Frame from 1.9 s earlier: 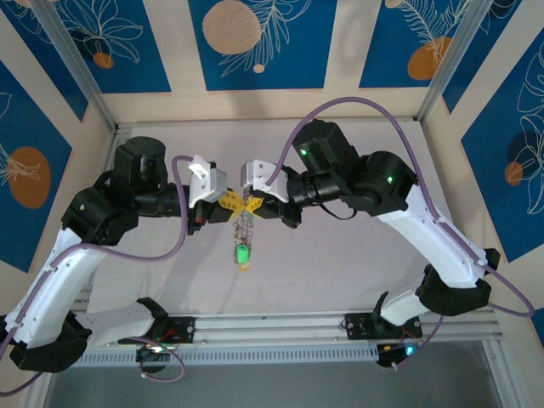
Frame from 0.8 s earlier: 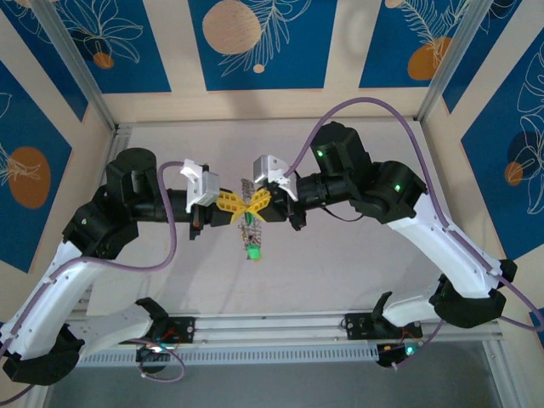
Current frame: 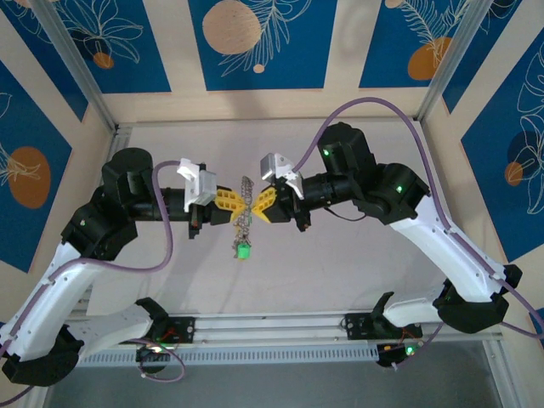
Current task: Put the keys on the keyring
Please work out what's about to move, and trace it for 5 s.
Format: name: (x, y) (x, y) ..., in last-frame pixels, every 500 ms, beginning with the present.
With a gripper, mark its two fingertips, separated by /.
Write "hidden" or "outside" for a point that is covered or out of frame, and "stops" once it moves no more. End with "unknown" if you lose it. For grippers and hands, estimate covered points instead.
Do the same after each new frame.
large metal keyring disc with tagged keys: (244, 218) (232, 224) (248, 231) (247, 230) (245, 225) (243, 223) (246, 222) (253, 222) (260, 223) (264, 230) (267, 237)
key with green tag: (247, 214) (243, 219) (252, 220) (249, 218) (250, 218) (249, 216) (252, 214) (258, 213) (263, 214) (266, 222) (268, 230)
robot's left gripper: (245, 206)/(245, 206) (244, 207)/(244, 207) (241, 206)/(241, 206) (244, 209)/(244, 209) (247, 207)/(247, 207) (244, 204)/(244, 204) (244, 204)/(244, 204) (224, 175)/(231, 205) (240, 184)/(245, 201) (243, 204)/(244, 223) (251, 205)/(250, 222)
robot's right gripper: (254, 211)/(254, 210) (246, 214)/(246, 213) (257, 220)/(257, 208) (258, 213)/(257, 196) (250, 216)/(248, 205) (248, 210)/(248, 209) (247, 209)/(247, 208) (260, 204)/(260, 204) (259, 207)/(259, 206) (262, 211)/(262, 210) (265, 221)/(264, 220)

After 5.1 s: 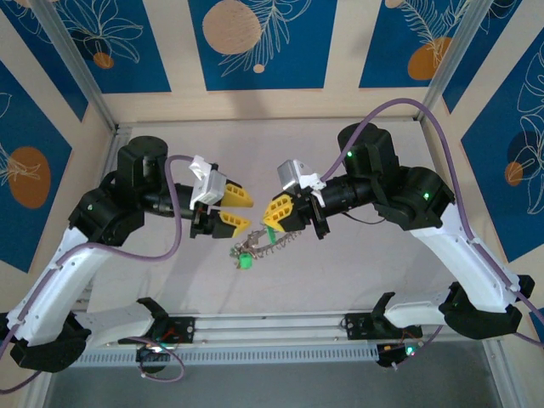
large metal keyring disc with tagged keys: (268, 239) (272, 253) (275, 256) (273, 252) (275, 245) (271, 239) (263, 241) (260, 245) (263, 243) (269, 238) (263, 237)
robot's left gripper: (253, 206)/(250, 223) (260, 208)/(257, 224) (264, 220)/(262, 229) (263, 225)/(263, 225) (263, 213)/(263, 213) (262, 212)/(262, 213) (258, 217)/(255, 233) (258, 217)/(255, 231) (263, 214)/(260, 228) (265, 217)/(263, 227) (265, 222)/(265, 222)

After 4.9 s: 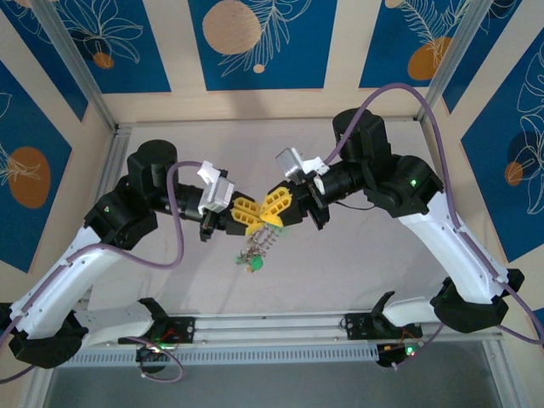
large metal keyring disc with tagged keys: (263, 237) (263, 238) (264, 239) (266, 229) (263, 228) (262, 227) (267, 223) (268, 219) (262, 218) (260, 219) (262, 235)
key with green tag: (270, 226) (270, 225) (270, 224) (273, 227) (274, 224) (277, 219) (277, 218) (275, 216) (272, 213) (269, 218) (264, 232)
robot's left gripper: (265, 220)/(264, 223) (263, 223)/(263, 223) (261, 222)/(261, 222) (262, 216)/(262, 216) (261, 215)/(261, 215) (262, 210)/(262, 210) (261, 208)/(261, 208) (261, 203)/(261, 203) (259, 200)/(259, 200) (258, 195)/(258, 195) (256, 216)/(256, 216)
robot's right gripper: (261, 218)/(260, 217) (260, 218)/(260, 217) (267, 219)/(267, 218) (272, 219)/(271, 218) (272, 219)/(272, 218) (277, 211)/(276, 210) (277, 208)/(276, 207) (277, 210)/(276, 209) (273, 207)/(273, 206) (272, 217)/(271, 198) (283, 205)/(289, 182)

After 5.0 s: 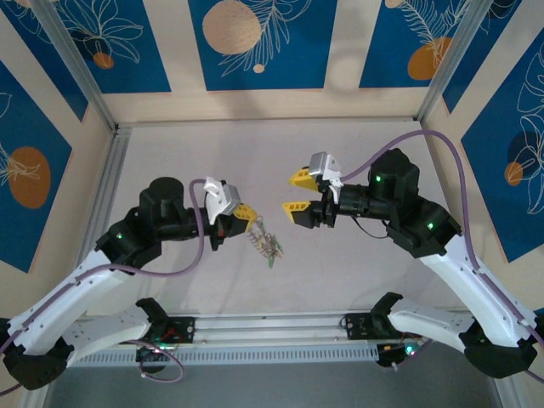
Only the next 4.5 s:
large metal keyring disc with tagged keys: (262, 235) (266, 240) (267, 234) (265, 225) stops
key with green tag: (264, 232) (269, 237) (279, 225) (286, 212) stops
robot's left gripper: (256, 216)/(256, 216) (261, 222)/(261, 222) (278, 210)/(278, 210) (281, 201)/(281, 201) (257, 187)/(276, 198) (174, 205)/(206, 210) (157, 200)/(188, 200) (150, 194)/(180, 192) (156, 196)/(186, 196) (156, 195)/(186, 194)
robot's right gripper: (283, 205)/(289, 182) (288, 205)/(299, 177) (307, 200)/(321, 175) (307, 200)/(321, 178) (310, 205)/(332, 184) (345, 207)/(375, 205) (350, 204)/(377, 205) (343, 190)/(370, 189) stops

